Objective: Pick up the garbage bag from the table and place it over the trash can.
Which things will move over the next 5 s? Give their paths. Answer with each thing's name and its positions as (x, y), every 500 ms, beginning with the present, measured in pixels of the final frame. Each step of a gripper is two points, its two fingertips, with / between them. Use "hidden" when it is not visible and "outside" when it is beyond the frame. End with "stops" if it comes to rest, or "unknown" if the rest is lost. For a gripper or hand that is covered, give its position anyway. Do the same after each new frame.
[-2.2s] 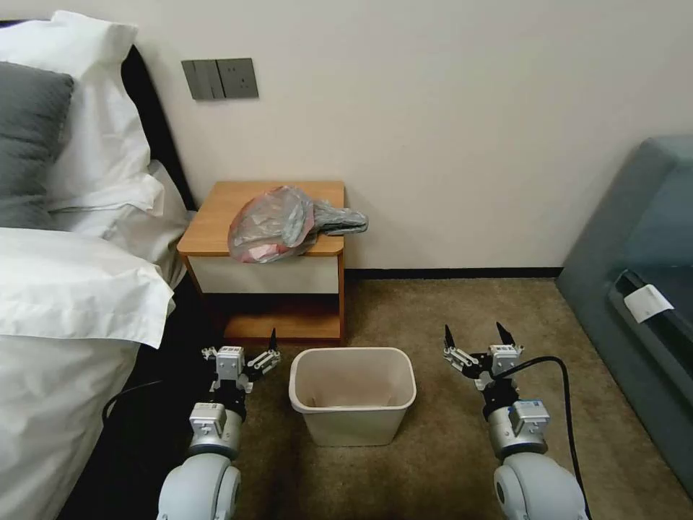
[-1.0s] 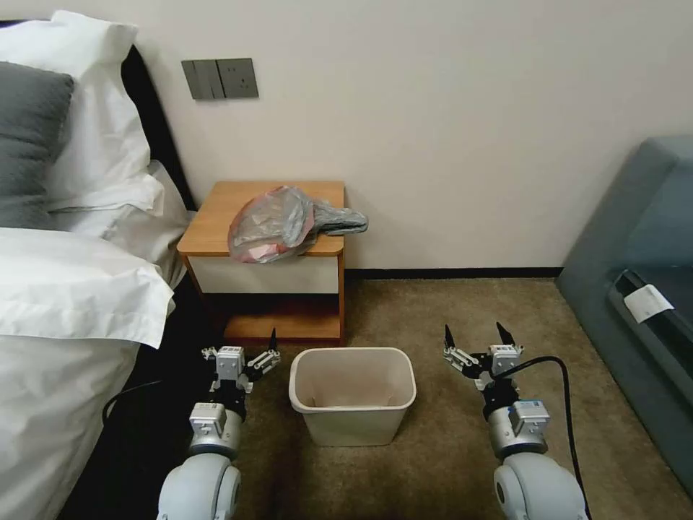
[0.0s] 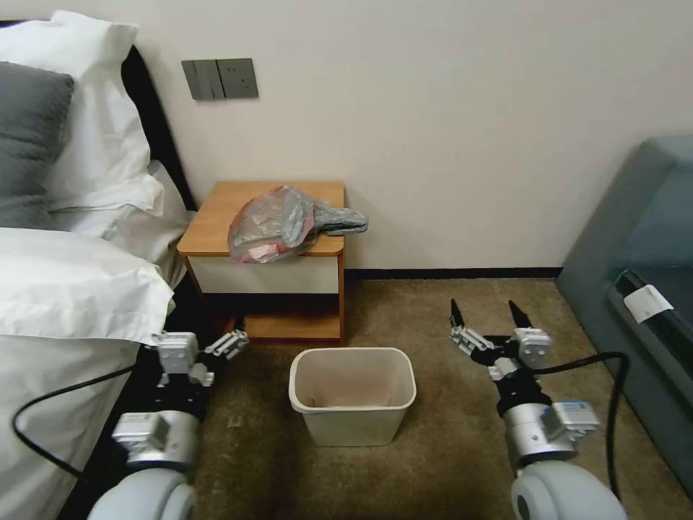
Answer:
gray garbage bag with red trim: (288, 223) (288, 223) (288, 223) (288, 223) (288, 223) (288, 223) (288, 223) (287, 225) (286, 227) (283, 238) (281, 287)
robot's left gripper: (177, 301)/(238, 300) (160, 293)/(228, 291) (155, 294)/(223, 292) (142, 298)/(212, 294) (144, 299)/(214, 297) (137, 297)/(208, 295) (136, 301)/(209, 300) (133, 303)/(206, 302) (133, 302)/(206, 302) (138, 301)/(212, 302) (146, 300)/(219, 303)
robot's right gripper: (513, 302)/(456, 299) (504, 298)/(453, 287) (487, 296)/(445, 281) (449, 287)/(426, 262) (412, 270)/(400, 238) (386, 264)/(382, 229) (362, 241)/(353, 209) (356, 237)/(348, 209) (353, 228)/(350, 218) (352, 227)/(352, 226) (355, 258)/(355, 258)

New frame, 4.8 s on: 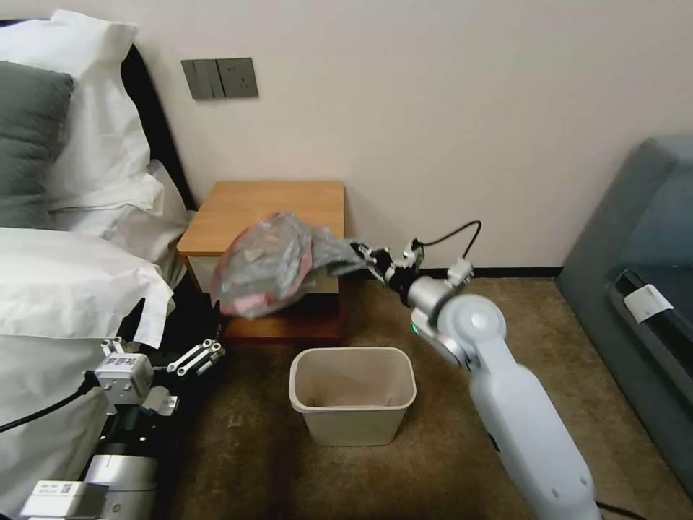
gray garbage bag with red trim: (277, 264) (287, 321) (298, 385) (301, 383) (304, 380) (307, 379) (311, 379) (315, 378) stops
robot's left gripper: (144, 300)/(218, 302) (149, 299)/(223, 302) (153, 294)/(227, 297) (164, 299)/(236, 301) (174, 306)/(241, 306) (179, 308)/(245, 308) (182, 309)/(248, 309) (192, 309)/(257, 311) (246, 342)/(298, 347) (262, 360)/(309, 362) (262, 361)/(307, 366)
robot's right gripper: (353, 247)/(353, 247) (356, 290)/(356, 290) (346, 341)/(346, 341) (369, 359)/(369, 359) (386, 359)/(385, 359) (391, 362)/(382, 356) (414, 359)/(388, 343) (451, 338)/(423, 317) (474, 335)/(444, 310) (485, 335)/(454, 308) (486, 342)/(455, 313)

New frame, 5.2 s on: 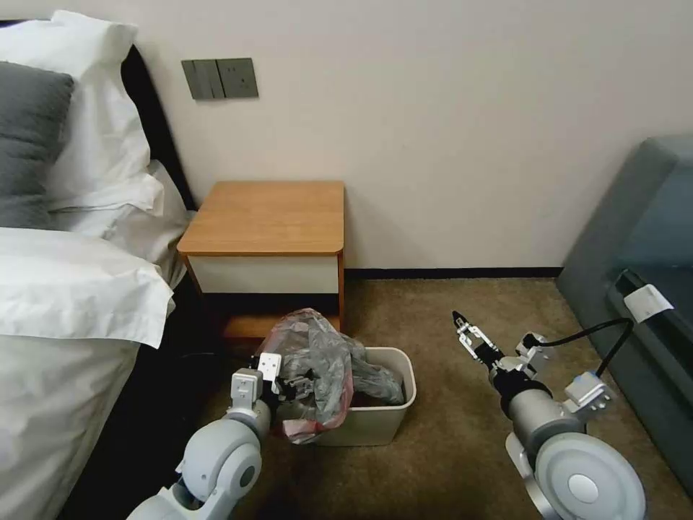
gray garbage bag with red trim: (321, 377) (324, 379) (327, 381) (330, 382) (325, 370) (320, 358) (321, 352) (321, 350) (318, 349) (319, 351) (324, 340)
white plastic trash can: (352, 395) (353, 396) (355, 397) (356, 398) (355, 378) (353, 359) (357, 353) (358, 352) (354, 353) (353, 354) (346, 348)
robot's left gripper: (267, 364)/(311, 369) (279, 372)/(322, 377) (288, 374)/(317, 377) (298, 375)/(305, 376) (294, 352)/(296, 352) (290, 337)/(292, 337) (291, 330)/(294, 330) (293, 329)/(295, 329) (290, 330)/(292, 330) (290, 332)/(292, 332) (284, 333)/(287, 332)
robot's right gripper: (486, 343)/(456, 314) (488, 346)/(457, 317) (485, 349)/(455, 320) (485, 347)/(455, 318) (483, 324)/(451, 297) (417, 311)/(382, 306) (364, 350)/(329, 355) (350, 349)/(319, 353) (339, 345)/(325, 347) (339, 345)/(338, 345) (368, 328)/(368, 328)

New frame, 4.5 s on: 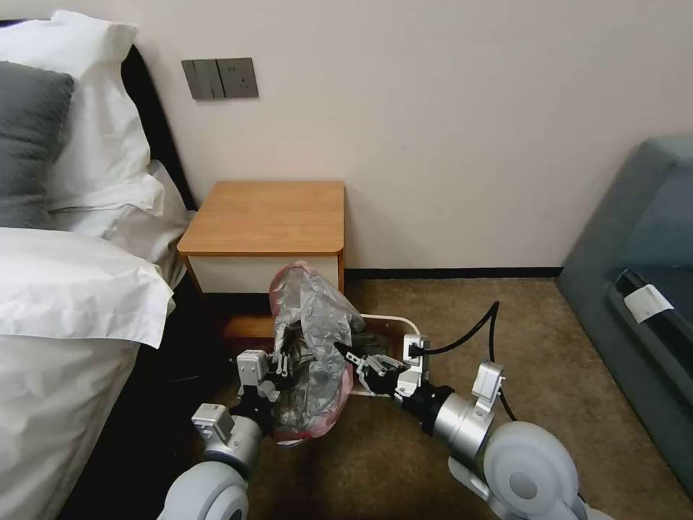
gray garbage bag with red trim: (319, 351) (324, 340) (330, 329) (335, 320) (341, 319) (340, 319) (330, 318) stops
white plastic trash can: (353, 354) (346, 348) (340, 341) (335, 335) (340, 332) (339, 327) (331, 320) (325, 314) stops
robot's left gripper: (290, 332)/(292, 332) (284, 333)/(287, 332) (275, 326)/(278, 326) (272, 321)/(275, 321) (278, 316)/(280, 316) (270, 311)/(272, 310) (266, 307)/(268, 307) stops
robot's right gripper: (339, 345)/(338, 345) (368, 328)/(368, 328) (392, 315)/(392, 315) (413, 295)/(413, 295) (425, 298)/(425, 298) (414, 315)/(414, 315) (403, 326)/(403, 326) (398, 334)/(398, 334) (402, 347)/(388, 347) (416, 371)/(384, 375) (386, 369)/(366, 353)

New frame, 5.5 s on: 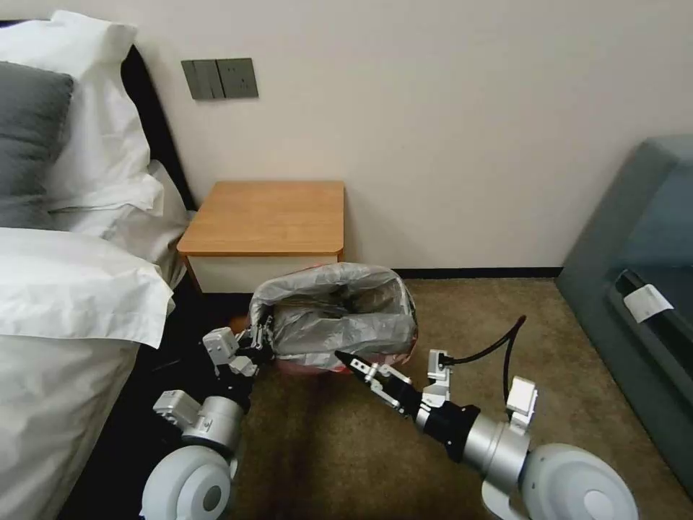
gray garbage bag with red trim: (334, 317) (338, 321) (341, 326) (342, 327) (342, 325) (342, 325) (327, 324) (325, 334) (327, 348) (337, 356) (340, 358)
white plastic trash can: (334, 316) (338, 319) (341, 320) (342, 321) (342, 322) (342, 325) (327, 323) (325, 333) (327, 347) (337, 355) (340, 357)
robot's left gripper: (269, 303)/(271, 303) (272, 305)/(274, 305) (275, 305)/(277, 305) (275, 305)/(278, 305) (277, 309)/(279, 308) (278, 312)/(281, 311) (265, 309)/(267, 309) (258, 318)/(260, 317) (267, 327)/(270, 327) (278, 326)/(280, 326) (281, 325)/(284, 325)
robot's right gripper: (359, 375)/(341, 355) (339, 373)/(331, 366) (337, 378)/(337, 378) (348, 383)/(348, 383) (357, 376)/(357, 376) (363, 374)/(363, 374) (383, 385)/(364, 390) (431, 354)/(391, 375) (392, 307)/(371, 339) (325, 355)/(324, 358) (308, 343)/(308, 343)

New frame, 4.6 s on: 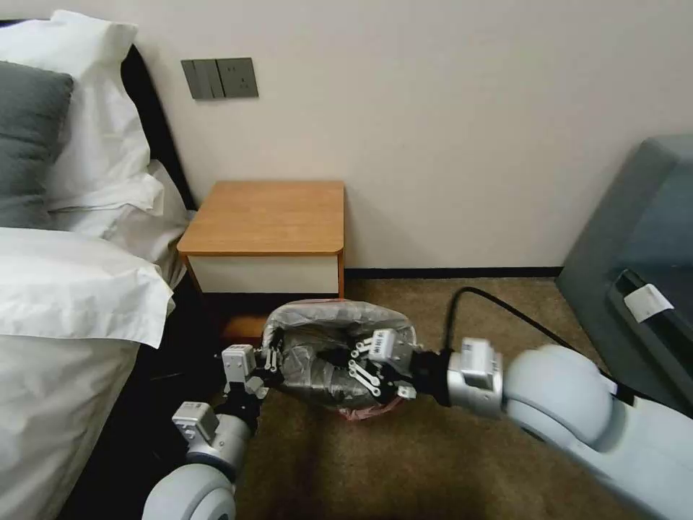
gray garbage bag with red trim: (339, 357) (340, 359) (342, 356) (345, 356) (349, 358) (354, 361) (356, 361) (353, 363) (349, 366) (343, 371) (339, 379)
white plastic trash can: (339, 356) (340, 357) (342, 355) (345, 355) (349, 357) (354, 359) (356, 360) (353, 362) (349, 366) (343, 371) (339, 380)
robot's left gripper: (280, 326)/(283, 326) (282, 324)/(285, 324) (283, 320)/(286, 320) (285, 317)/(288, 317) (290, 317)/(293, 317) (297, 317)/(300, 318) (297, 316)/(300, 317) (293, 322)/(296, 322) (289, 332)/(292, 332) (283, 344)/(286, 343) (279, 351)/(282, 350)
robot's right gripper: (319, 351)/(319, 352) (308, 343)/(308, 343) (308, 342)/(308, 342) (317, 340)/(317, 340) (325, 341)/(325, 341) (330, 345)/(330, 345) (333, 344)/(333, 344) (333, 340)/(333, 340) (334, 341)/(334, 341) (404, 294)/(398, 298) (457, 295)/(421, 307)

